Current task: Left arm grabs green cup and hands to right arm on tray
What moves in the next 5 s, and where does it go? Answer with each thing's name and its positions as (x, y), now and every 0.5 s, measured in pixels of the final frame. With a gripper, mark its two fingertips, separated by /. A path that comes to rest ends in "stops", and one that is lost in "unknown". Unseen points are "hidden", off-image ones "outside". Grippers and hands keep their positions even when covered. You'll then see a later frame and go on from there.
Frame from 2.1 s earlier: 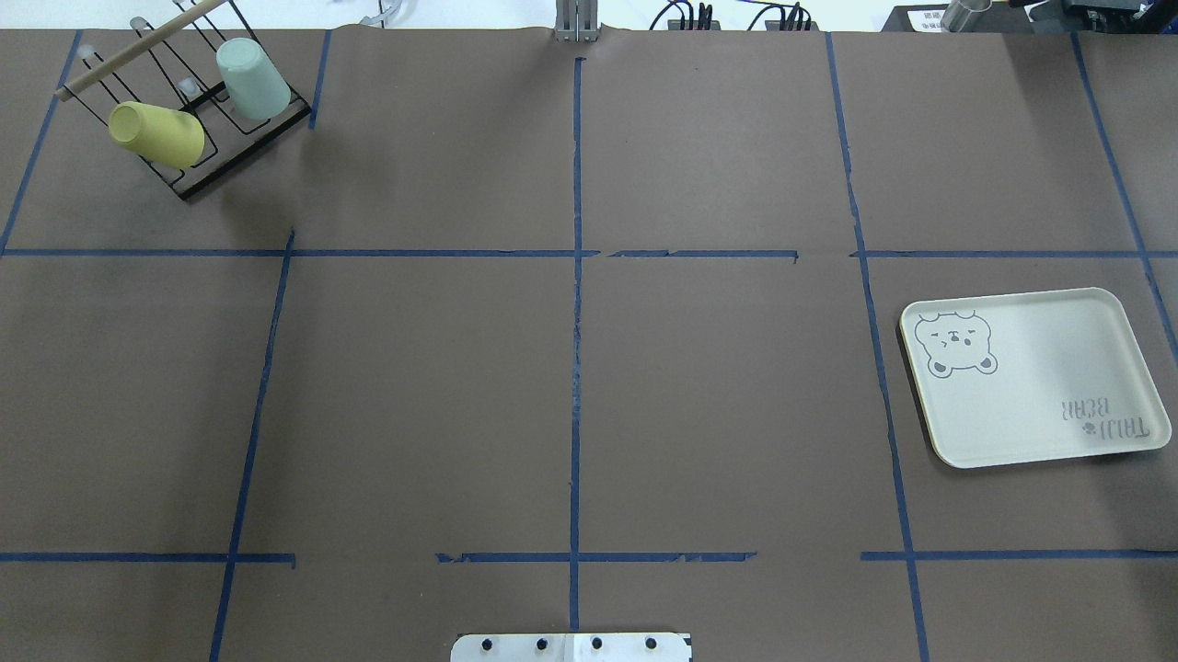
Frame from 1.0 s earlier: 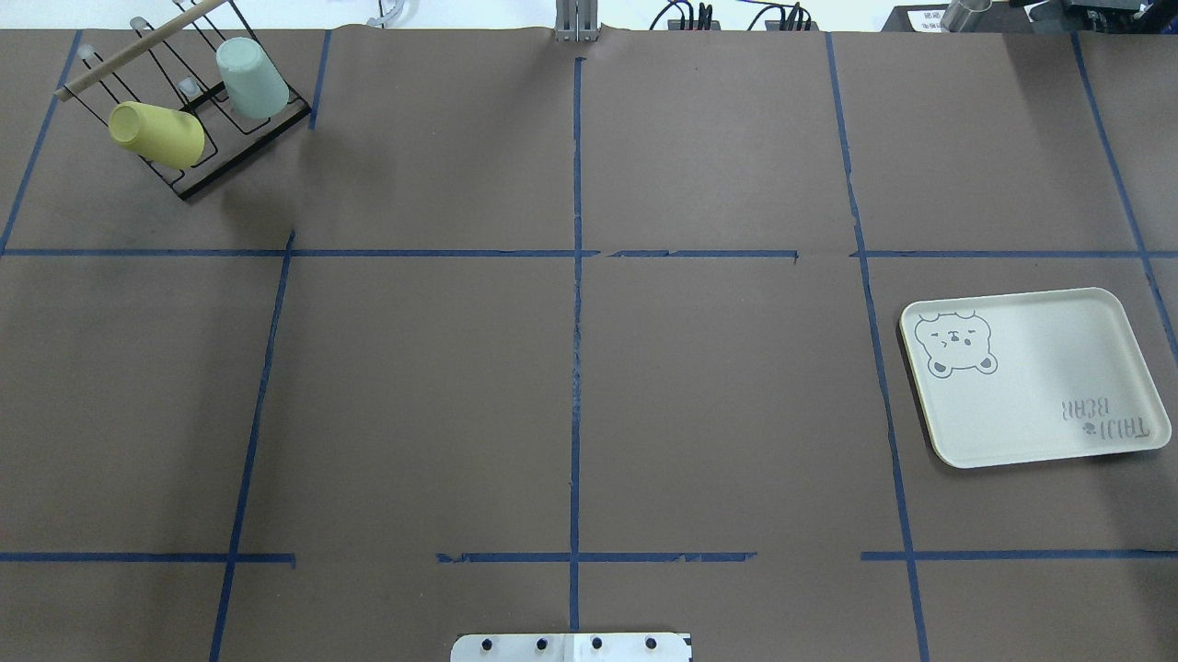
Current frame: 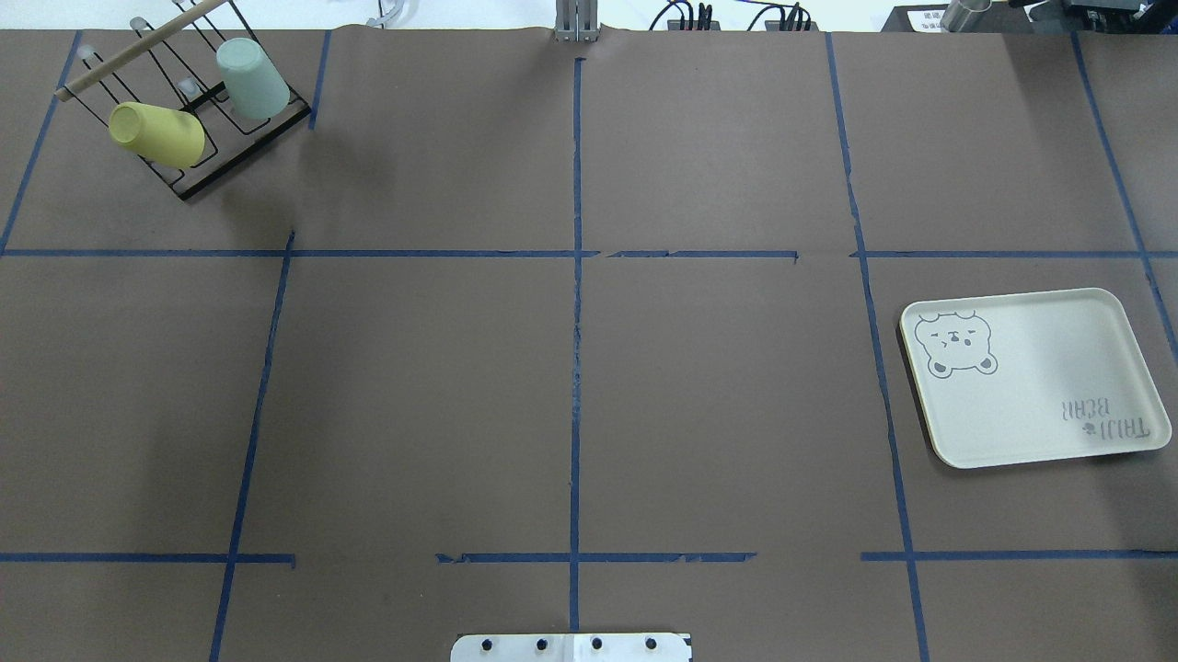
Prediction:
pale green cup: (252, 79) (252, 79) (252, 79) (252, 79) (252, 79) (252, 79) (252, 79) (248, 74) (232, 53) (241, 74) (278, 113)
robot's left gripper: outside outside/(73, 80) (127, 29)/(207, 30) (188, 28)/(262, 32) (200, 48)/(270, 53) (208, 57)/(276, 61) (213, 61)/(276, 65) (222, 61)/(270, 65) (199, 36)/(250, 40) (170, 17)/(227, 18) (259, 120)/(312, 110)

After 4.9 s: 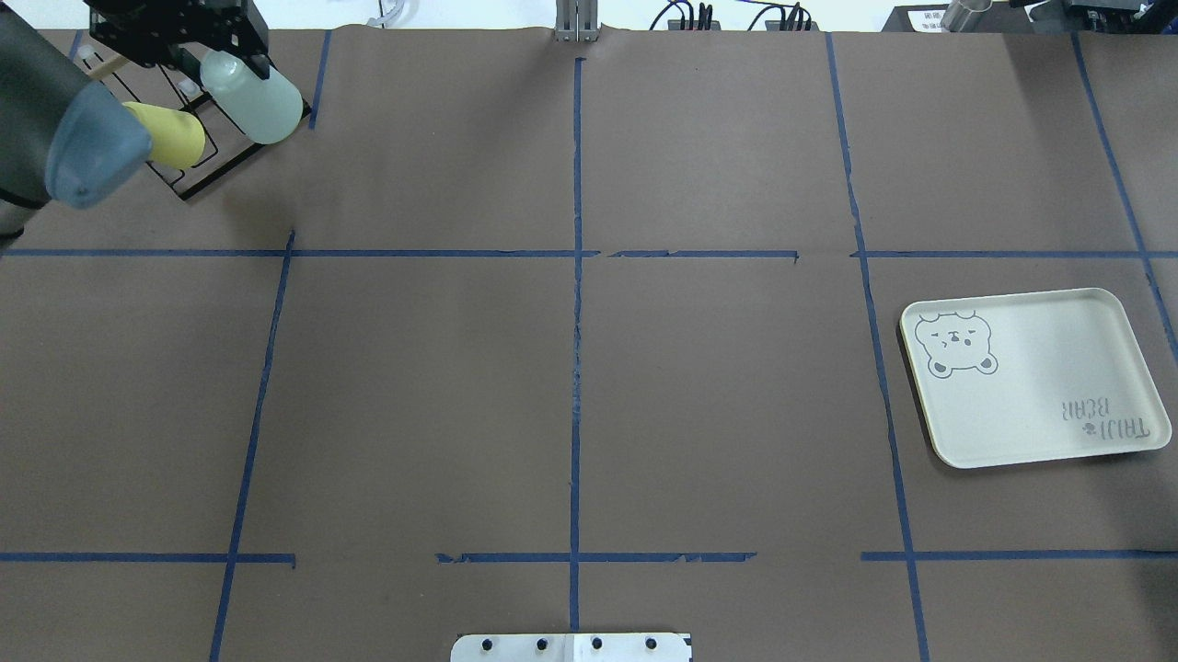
pale green cup: (252, 97) (340, 150) (427, 203) (512, 255) (546, 307) (580, 353) (592, 372) (600, 385) (609, 392) stops
robot's left gripper: (215, 82)/(269, 76) (356, 187)/(400, 168) (438, 240)/(467, 208) (478, 271)/(498, 227) (517, 320)/(527, 273) (548, 373)/(550, 325) (563, 393)/(564, 344) (570, 404)/(572, 355) (579, 411)/(581, 362) (580, 411)/(582, 361) (571, 402)/(570, 337)
robot's right gripper: outside (1071, 332)/(1127, 324) (838, 330)/(894, 333) (667, 355)/(720, 375) (659, 338)/(689, 382) (667, 322)/(674, 375) (646, 324)/(648, 377) (631, 336)/(634, 371) (627, 340)/(629, 367) (630, 355)/(631, 362) (633, 361)/(633, 364)

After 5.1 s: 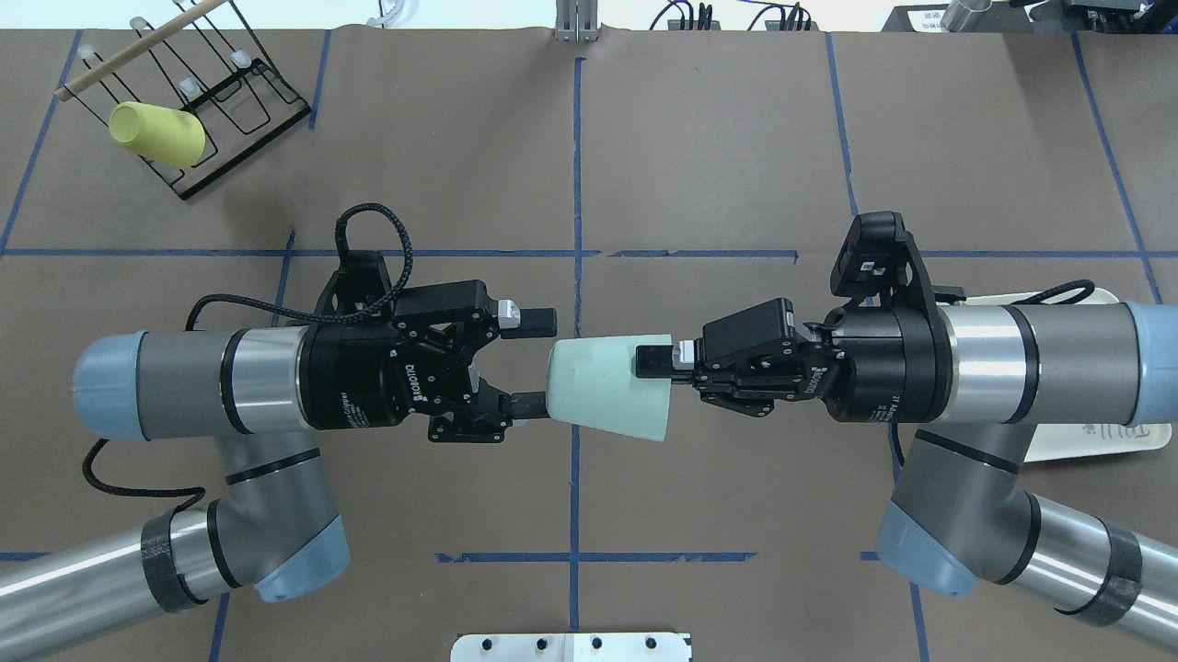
pale green cup: (611, 386) (690, 390) (859, 327) (1002, 279) (1057, 292) (1072, 331) (1074, 352) (1052, 356) stops
robot's left gripper: (566, 401)/(564, 328) (555, 370)/(553, 295) (542, 318)/(557, 247) (498, 310)/(543, 264) (470, 307)/(521, 270) (460, 304)/(512, 267) (458, 301)/(510, 265) (446, 289)/(499, 253) (354, 274)/(416, 256) (144, 288)/(211, 299) outside
robot's right gripper: (634, 362)/(634, 365) (715, 371)/(715, 373) (859, 309)/(859, 311) (1018, 254)/(1019, 255) (1045, 274)/(1047, 275) (1052, 323)/(1055, 323) (1050, 348)/(1053, 348) (1032, 351)/(1040, 350) (1031, 326)/(1090, 321) (1141, 289)/outside outside

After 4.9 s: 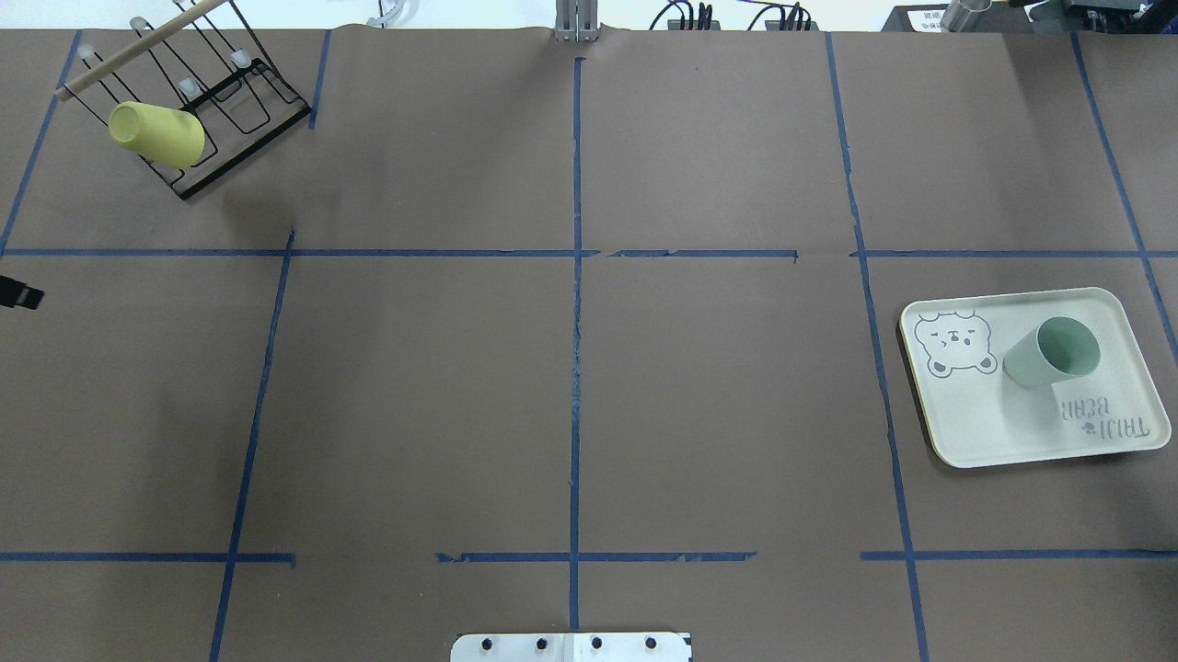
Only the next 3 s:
robot's left gripper: outside/(36, 301) outside outside outside outside outside outside

